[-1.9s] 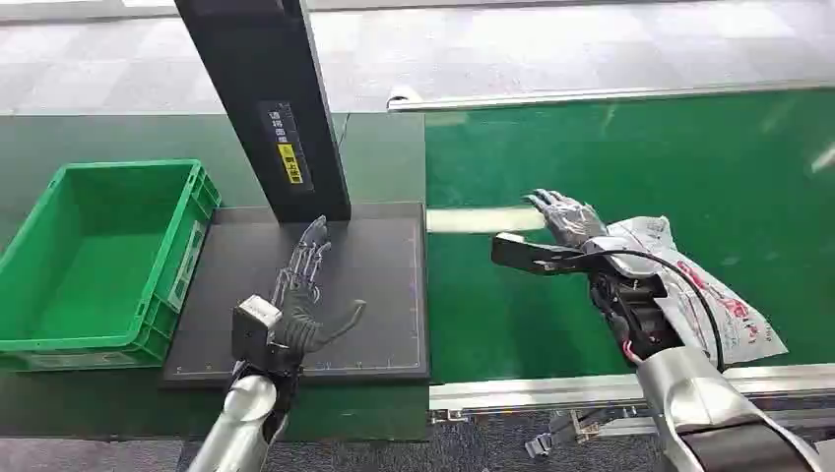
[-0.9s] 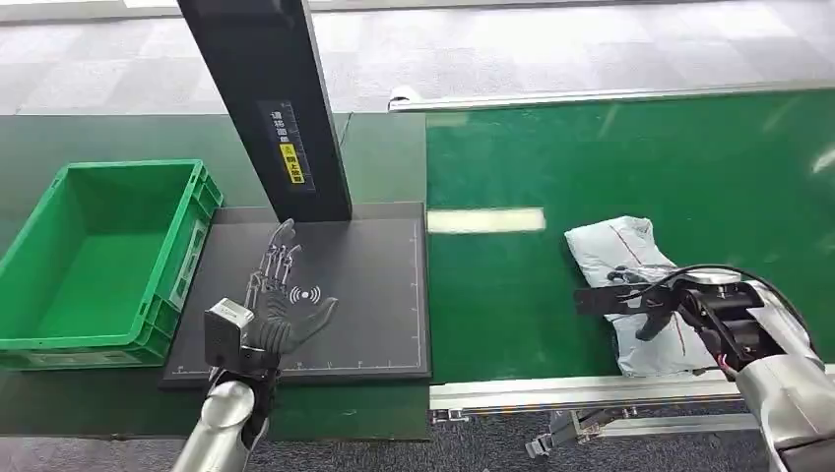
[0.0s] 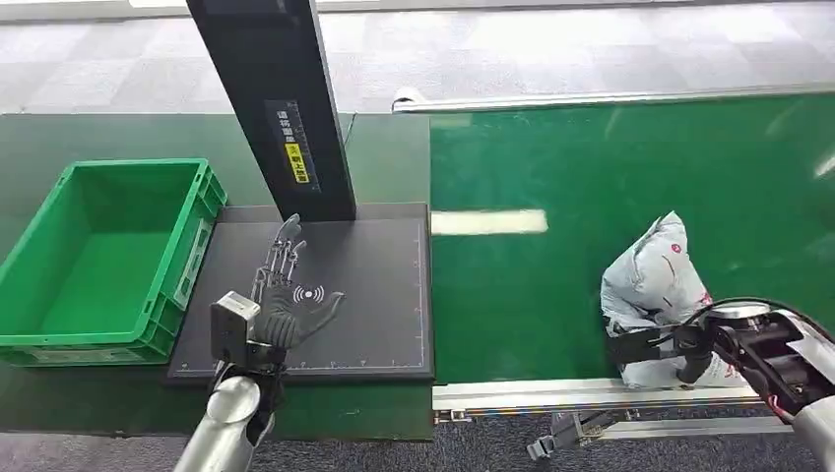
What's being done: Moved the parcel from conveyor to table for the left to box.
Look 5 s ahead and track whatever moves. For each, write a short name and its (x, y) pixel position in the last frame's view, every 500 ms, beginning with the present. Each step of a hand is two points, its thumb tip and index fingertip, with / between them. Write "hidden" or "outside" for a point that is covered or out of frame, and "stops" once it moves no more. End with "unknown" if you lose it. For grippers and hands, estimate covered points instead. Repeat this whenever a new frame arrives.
white plastic parcel with red print: (665, 306) (672, 321) (651, 272) (576, 209) (473, 209) (356, 241) (329, 266) (341, 297) (348, 314) (348, 314) (361, 314)
white plastic parcel with red and black print: hidden hidden hidden hidden (832, 226) (829, 228) (824, 233) (819, 239) (815, 245) (812, 250) (808, 254)
left robot hand: (341, 293)/(296, 215) (343, 295)/(301, 216) (325, 299)/(275, 225) (273, 286)/(194, 233) (255, 279)/(164, 233) (265, 268)/(174, 220) (285, 269)/(203, 219) (314, 274)/(241, 218) (314, 258)/(247, 203) (318, 257)/(254, 202) (337, 262)/(278, 202)
right robot hand: (682, 377)/(648, 317) (678, 368)/(659, 327) (635, 313)/(637, 272) (559, 252)/(565, 203) (470, 250)/(461, 195) (357, 275)/(331, 227) (327, 297)/(293, 251) (334, 310)/(298, 270) (342, 317)/(317, 263) (359, 327)/(339, 236) (421, 259)/(459, 150)

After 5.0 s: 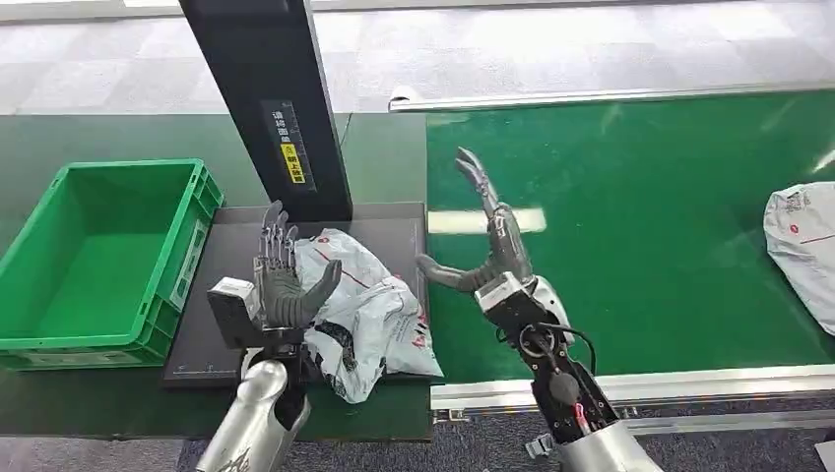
white plastic parcel with red print: (361, 314) (361, 314) (361, 314) (361, 314) (360, 313) (360, 312) (349, 303) (331, 288) (313, 273) (189, 214) (81, 173)
white plastic parcel with red and black print: (808, 254) (803, 260) (799, 265) (794, 270) (790, 273) (786, 275) (781, 275) (777, 274) (772, 274) (764, 273) (755, 272)
left robot hand: (337, 262)/(278, 202) (357, 272)/(316, 218) (378, 282)/(354, 234) (386, 286)/(371, 241) (379, 288)/(367, 253) (374, 288)/(366, 259) (362, 283)/(349, 251) (340, 276)/(320, 240) (319, 270)/(292, 229) (206, 211)/(172, 162) (95, 168)/(39, 108)
right robot hand: (421, 259)/(459, 150) (431, 253)/(470, 143) (441, 246)/(481, 137) (443, 243)/(484, 134) (442, 241)/(483, 131) (443, 240)/(484, 130) (446, 242)/(483, 143) (449, 245)/(480, 165) (452, 248)/(478, 186) (456, 262)/(480, 205) (459, 274)/(481, 216)

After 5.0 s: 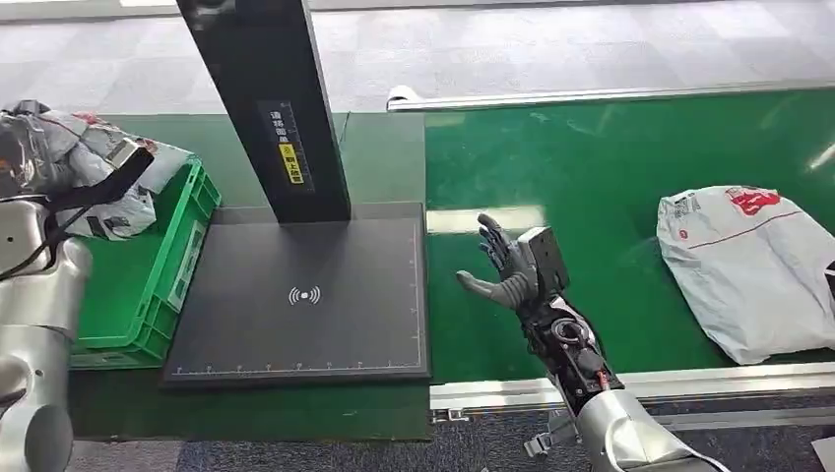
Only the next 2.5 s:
white plastic parcel with red print: (81, 173) (70, 175) (51, 244) (47, 265) (43, 271) (37, 272)
white plastic parcel with red and black print: (755, 272) (748, 272) (739, 274) (731, 274) (723, 275) (715, 276)
left robot hand: (95, 168)/(39, 108) (81, 169)/(23, 108) (70, 235)/(13, 195) (71, 245)/(7, 210) (85, 208)/(40, 143) (143, 192)/(74, 126)
right robot hand: (459, 274)/(481, 216) (457, 274)/(480, 216) (451, 283)/(471, 223) (442, 285)/(459, 224) (440, 281)/(457, 220) (445, 278)/(462, 215)

